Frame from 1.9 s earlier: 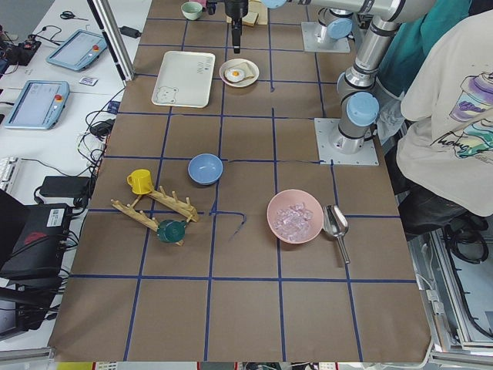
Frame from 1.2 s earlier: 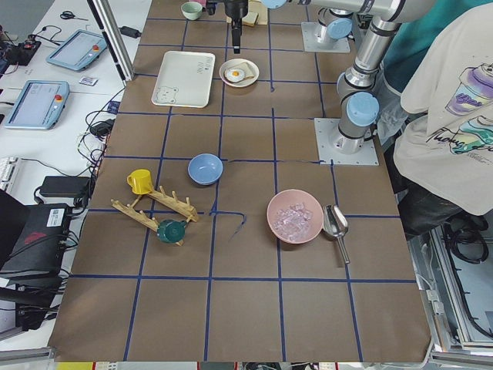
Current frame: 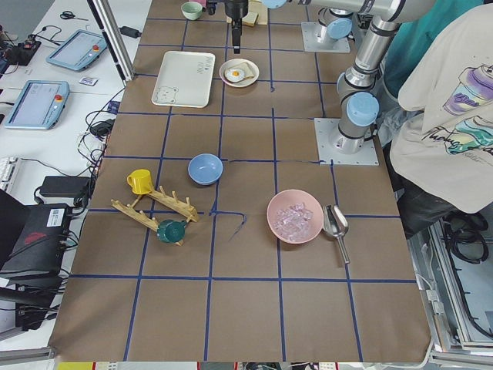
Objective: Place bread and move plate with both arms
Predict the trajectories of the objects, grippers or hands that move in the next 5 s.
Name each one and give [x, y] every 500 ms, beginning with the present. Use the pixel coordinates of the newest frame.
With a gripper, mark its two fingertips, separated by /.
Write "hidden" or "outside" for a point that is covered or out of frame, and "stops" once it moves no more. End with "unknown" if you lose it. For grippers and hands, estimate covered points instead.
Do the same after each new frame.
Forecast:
robot's right gripper: outside outside outside outside outside [236, 7]/outside [245, 19]/[247, 7] [249, 25]/[250, 12] [246, 26]/[247, 15] [245, 25]/[246, 19] [245, 22]/[246, 21]

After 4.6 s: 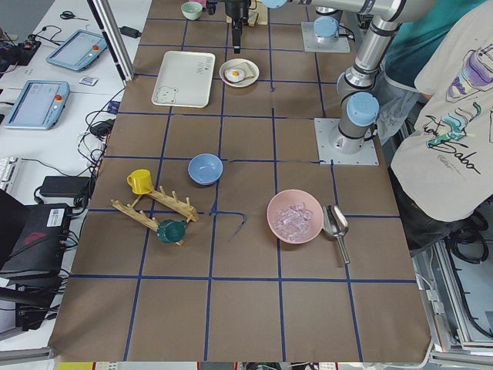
top bread slice: [246, 18] [240, 17] [235, 17] [230, 21] [230, 43] [231, 59] [234, 63] [236, 63] stops
robot's right gripper: [245, 24]/[246, 19] [245, 22]/[245, 21] [241, 19]/[241, 18] [228, 16]/[228, 14] [228, 39]/[228, 38] [235, 62]/[236, 61] [237, 63]/[237, 62] [238, 62]/[238, 61] [240, 64]/[240, 62] [242, 68]/[243, 62] [235, 63]/[237, 54]

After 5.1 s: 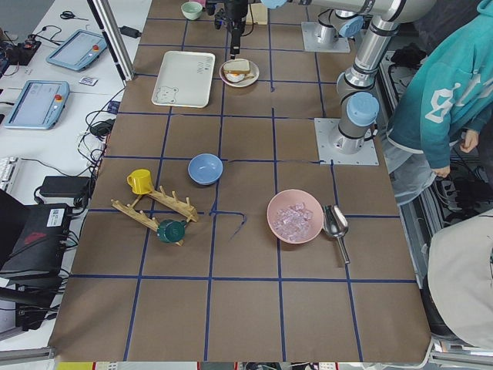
top bread slice: [236, 67] [236, 67] [236, 67] [236, 67] [236, 67] [237, 67] [236, 67] [224, 64] [210, 65] [195, 67] [189, 69]
cream plate with egg on bread: [239, 72] [239, 72] [239, 72] [239, 72] [239, 72] [239, 73] [237, 73] [226, 69] [212, 70] [198, 73] [192, 74]
robot's left gripper: [237, 55]/[237, 40] [237, 66]/[235, 50] [244, 80]/[240, 65] [255, 91]/[248, 78] [256, 93]/[249, 82] [253, 89]/[251, 87] [250, 86]/[249, 85] [239, 82]/[238, 81] [220, 78]/[220, 78] [202, 84]/[202, 83] [198, 90]/[197, 89]
robot's right gripper: [232, 58]/[233, 50] [220, 14]/[219, 4] outside outside stops

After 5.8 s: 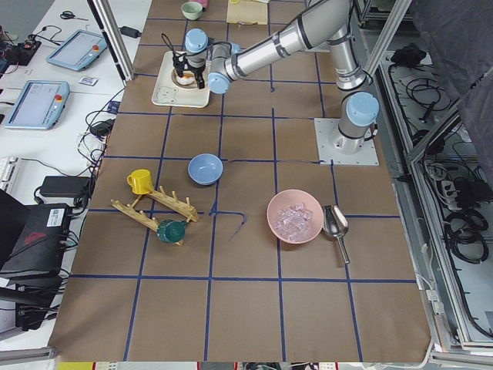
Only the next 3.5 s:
robot's left gripper: [200, 86]/[194, 70] [218, 67]/[211, 50] [243, 55]/[239, 39] [244, 56]/[245, 41] [241, 57]/[241, 42] [235, 57]/[235, 42] [231, 55]/[231, 40] [229, 53]/[229, 38]

